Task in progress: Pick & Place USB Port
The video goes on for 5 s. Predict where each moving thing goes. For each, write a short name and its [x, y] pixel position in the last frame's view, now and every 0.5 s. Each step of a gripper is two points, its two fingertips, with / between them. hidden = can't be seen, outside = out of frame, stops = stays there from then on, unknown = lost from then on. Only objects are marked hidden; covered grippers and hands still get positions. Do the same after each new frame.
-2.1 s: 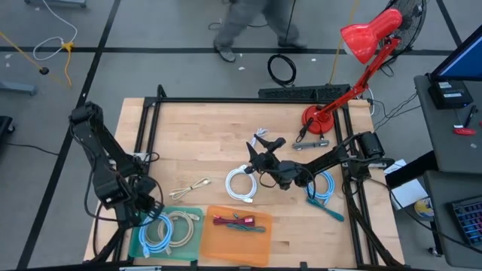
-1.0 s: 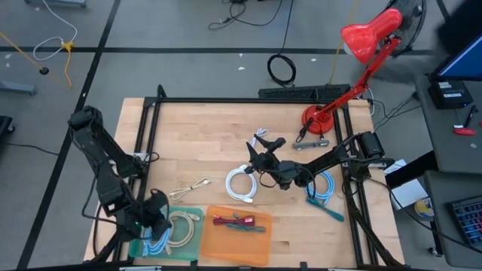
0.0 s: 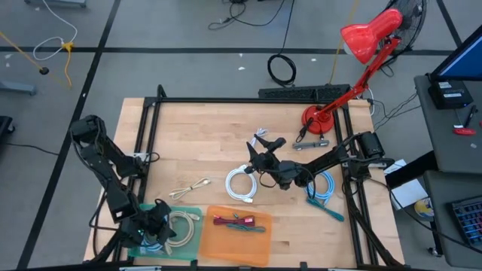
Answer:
robot's left gripper: [173, 235]/[173, 235] [169, 232]/[169, 232] [181, 198]/[181, 198] [187, 160]/[187, 160] [190, 157]/[190, 158] [193, 161]/[194, 162] [194, 163]/[195, 164] [193, 167]/[194, 168] [195, 169]/[196, 170] stops
robot's right gripper: [247, 141]/[254, 135] [247, 141]/[254, 135] [247, 142]/[254, 136] [251, 152]/[258, 145] [252, 165]/[256, 158] [262, 127]/[268, 123] [250, 128]/[252, 122] [257, 140]/[257, 132] [255, 143]/[255, 135] [256, 145]/[257, 138] [250, 145]/[250, 139]

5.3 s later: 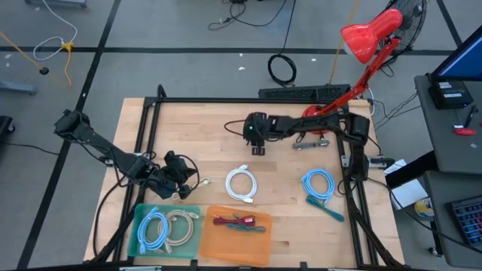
small white bundled USB cable: hidden hidden hidden hidden hidden [256, 218] [250, 237] [251, 233] [252, 231] [250, 236] [249, 240]
robot's right gripper: [250, 139]/[251, 132] [251, 140]/[252, 134] [251, 142]/[251, 137] [255, 133]/[255, 133] [247, 151]/[247, 150] [251, 223]/[251, 223] [242, 239]/[242, 239] [240, 236]/[240, 236] [246, 234]/[246, 234] [245, 241]/[245, 240] [243, 239]/[242, 233]

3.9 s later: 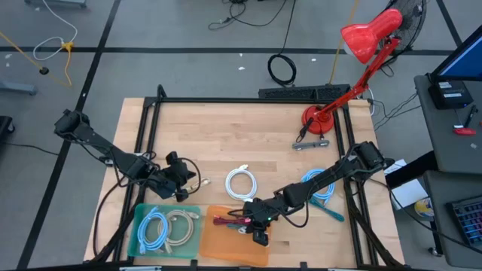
small white bundled USB cable: [252, 230] [251, 235] [249, 239] stops
coiled light blue cable: [319, 184] [319, 184] [319, 184] [319, 184] [319, 184] [319, 184] [319, 184] [318, 184] [315, 184] [300, 182] [285, 180]
robot's right gripper: [246, 233]/[246, 233] [246, 241]/[246, 241] [242, 241]/[242, 236] [249, 215]/[249, 209] [284, 169]/[287, 164] [306, 170]/[311, 166] [321, 172]/[327, 169] [326, 179]/[332, 176] [324, 179]/[329, 176] [292, 179]/[293, 178] [287, 175]/[288, 174]

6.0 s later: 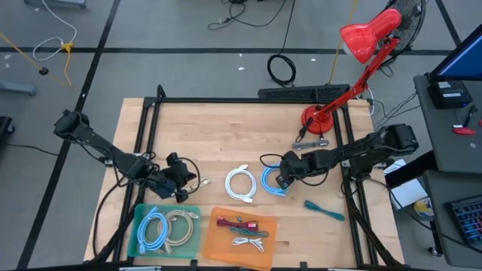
coiled light blue cable: [276, 180] [265, 182] [241, 162] [231, 151] [220, 140] [212, 131] [213, 133] [216, 135] [214, 138] [213, 142] [212, 145]
robot's left gripper: [197, 176]/[197, 177] [195, 173]/[196, 174] [181, 147]/[182, 148] [187, 135]/[188, 136] [200, 140]/[201, 141] [199, 143]/[204, 146] [194, 131]/[209, 141] [196, 134]/[208, 141] [196, 135]/[208, 142] [197, 138]/[208, 146] [192, 136]/[203, 145]
robot's right gripper: [287, 179]/[292, 176] [269, 172]/[270, 171] [248, 151]/[249, 150] [239, 114]/[240, 113] [221, 121]/[222, 120] [224, 119]/[225, 118] [224, 121]/[225, 120] [224, 128]/[226, 127] [223, 130]/[224, 129] [222, 135]/[223, 134] [221, 144]/[222, 143]

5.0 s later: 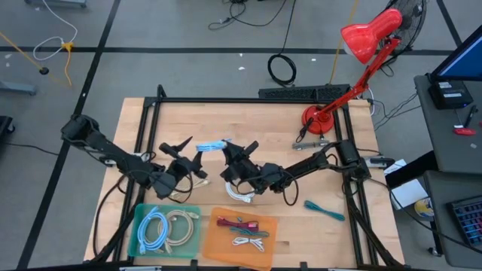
coiled light blue cable: [212, 145] [208, 146] [204, 146] [175, 172] [165, 194] [167, 214] [170, 235] [173, 236] [177, 232] [177, 233] [172, 237]
robot's left gripper: [192, 136]/[203, 145] [188, 129]/[199, 136] [193, 134]/[194, 135] [174, 151]/[175, 152] [158, 203]/[158, 205] [193, 200]/[193, 201] [164, 231]/[165, 232] [164, 234]/[165, 235] [164, 226]/[166, 227] [159, 228]/[160, 229] [160, 233]/[161, 234]
robot's right gripper: [221, 144]/[222, 143] [215, 154]/[216, 153] [214, 158]/[217, 154] [229, 146]/[236, 140] [232, 133]/[239, 128] [235, 127]/[242, 122] [237, 124]/[244, 120] stops

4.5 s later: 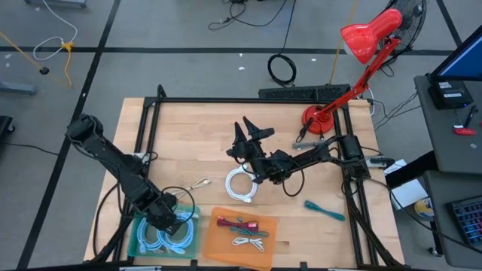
robot's left gripper: [159, 228]/[160, 229] [160, 233]/[161, 234] [166, 231]/[167, 232] [163, 228]/[170, 233] [161, 224]/[165, 226] [163, 223]/[167, 226] [160, 221]/[168, 226] [159, 220]/[167, 226] [161, 218]/[169, 225] [160, 216]/[168, 223] [161, 211]/[170, 218]
robot's right gripper: [237, 122]/[244, 117] [237, 122]/[244, 117] [237, 121]/[244, 117] [237, 121]/[244, 117] [237, 121]/[244, 117] [237, 121]/[244, 117] [237, 121]/[244, 117] [234, 124]/[241, 120] [212, 174]/[212, 173] [201, 199]/[201, 199] [191, 213]/[191, 213]

